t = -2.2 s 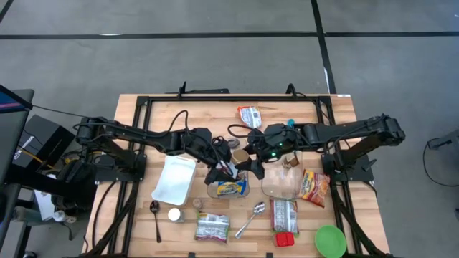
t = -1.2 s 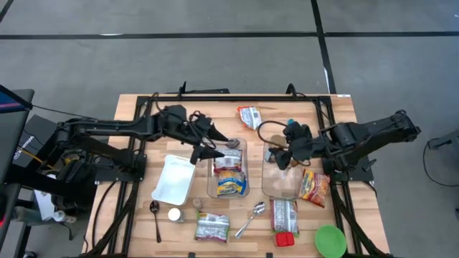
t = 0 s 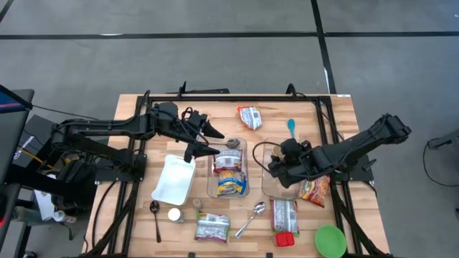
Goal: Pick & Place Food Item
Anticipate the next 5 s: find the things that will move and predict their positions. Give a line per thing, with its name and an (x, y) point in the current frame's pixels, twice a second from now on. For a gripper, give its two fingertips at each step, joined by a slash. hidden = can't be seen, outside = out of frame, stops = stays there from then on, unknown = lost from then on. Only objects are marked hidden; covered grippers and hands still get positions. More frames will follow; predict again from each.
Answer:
robot's left gripper: (224, 138)/(220, 152) (224, 138)/(220, 152) (224, 138)/(220, 152) (224, 138)/(220, 152) (224, 138)/(220, 152) (224, 138)/(220, 152) (224, 138)/(220, 152) (224, 138)/(220, 152) (224, 138)/(220, 152) (223, 127)/(225, 138) (211, 126)/(219, 136)
robot's right gripper: (272, 155)/(283, 148) (271, 156)/(282, 150) (273, 155)/(283, 149) (273, 152)/(285, 147) (272, 153)/(284, 147) (270, 154)/(282, 148) (269, 156)/(284, 148) (270, 149)/(284, 141) (277, 127)/(286, 125) stops

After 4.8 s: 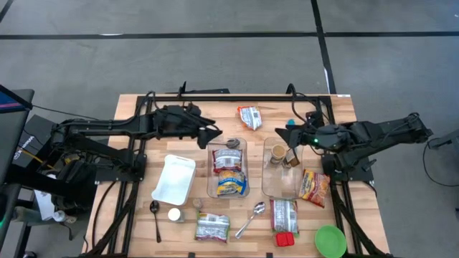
robot's left gripper: (216, 123)/(222, 132) (211, 122)/(219, 130) (221, 105)/(229, 107) (226, 107)/(235, 106) (231, 110)/(240, 109) (230, 112)/(240, 110) (240, 119)/(250, 118) (244, 106)/(255, 106) (235, 123)/(246, 123) (236, 123)/(248, 121) (238, 125)/(249, 122)
robot's right gripper: (276, 129)/(285, 126) (284, 129)/(295, 125) (290, 121)/(301, 117) (291, 118)/(302, 114) stops

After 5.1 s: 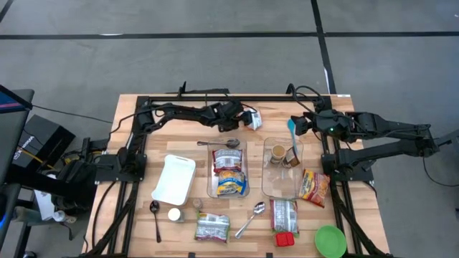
orange and white snack bag: (250, 118) (251, 118) (250, 118) (252, 119) (254, 120) (257, 110) (252, 108) (239, 125) (230, 141) (229, 151) (229, 157)
robot's left gripper: (240, 127)/(251, 124) (243, 125)/(252, 122) (246, 124)/(250, 122) (250, 125)/(251, 124) (255, 124)/(255, 124) (259, 113)/(259, 113) (256, 110)/(256, 110) (230, 135)/(230, 135) (223, 152)/(223, 153) (222, 161)/(222, 161) (224, 166)/(224, 166)

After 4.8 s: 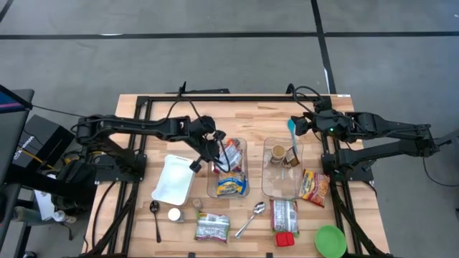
robot's left gripper: (223, 163)/(223, 163) (224, 167)/(224, 167) (226, 161)/(226, 161) (225, 155)/(223, 158) (223, 140)/(222, 145) (223, 134)/(223, 138) (227, 143)/(227, 144) (231, 150)/(231, 150) (232, 154)/(232, 154) (227, 151)/(227, 151) (224, 150)/(224, 150)
robot's right gripper: (291, 116)/(303, 113) (286, 119)/(298, 116) (284, 121)/(296, 117) (283, 120)/(294, 116) (282, 120)/(294, 116) (282, 120)/(294, 116) (281, 119)/(293, 116) (281, 120)/(291, 117) (284, 119)/(289, 118) stops

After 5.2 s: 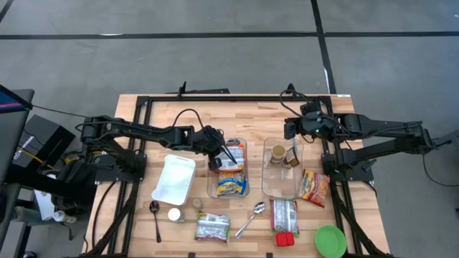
robot's left gripper: (224, 150)/(224, 150) (229, 143)/(229, 143) (221, 129)/(221, 129) (214, 123)/(214, 123) (206, 150)/(206, 150) (206, 150)/(206, 150) (206, 150)/(206, 150) (206, 150)/(206, 150) (206, 150)/(206, 150) (210, 147)/(210, 147) (215, 140)/(215, 140)
robot's right gripper: (285, 120)/(287, 119) (285, 120)/(287, 119) (285, 120)/(287, 119) (285, 121)/(287, 120) (281, 133)/(283, 132) (285, 159)/(286, 158) (291, 175)/(291, 175) (295, 193)/(295, 193) (295, 204)/(295, 204) (288, 207)/(288, 207) (293, 229)/(293, 229)

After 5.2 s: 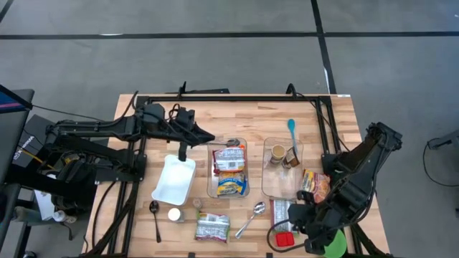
robot's right gripper: (294, 230)/(294, 230) (295, 231)/(295, 231) (289, 236)/(289, 236) (292, 236)/(292, 236) (290, 238)/(290, 238) (290, 239)/(290, 239) (290, 243)/(288, 234) (287, 247)/(285, 231) (287, 246)/(285, 231) (285, 248)/(283, 232) (282, 248)/(281, 232)

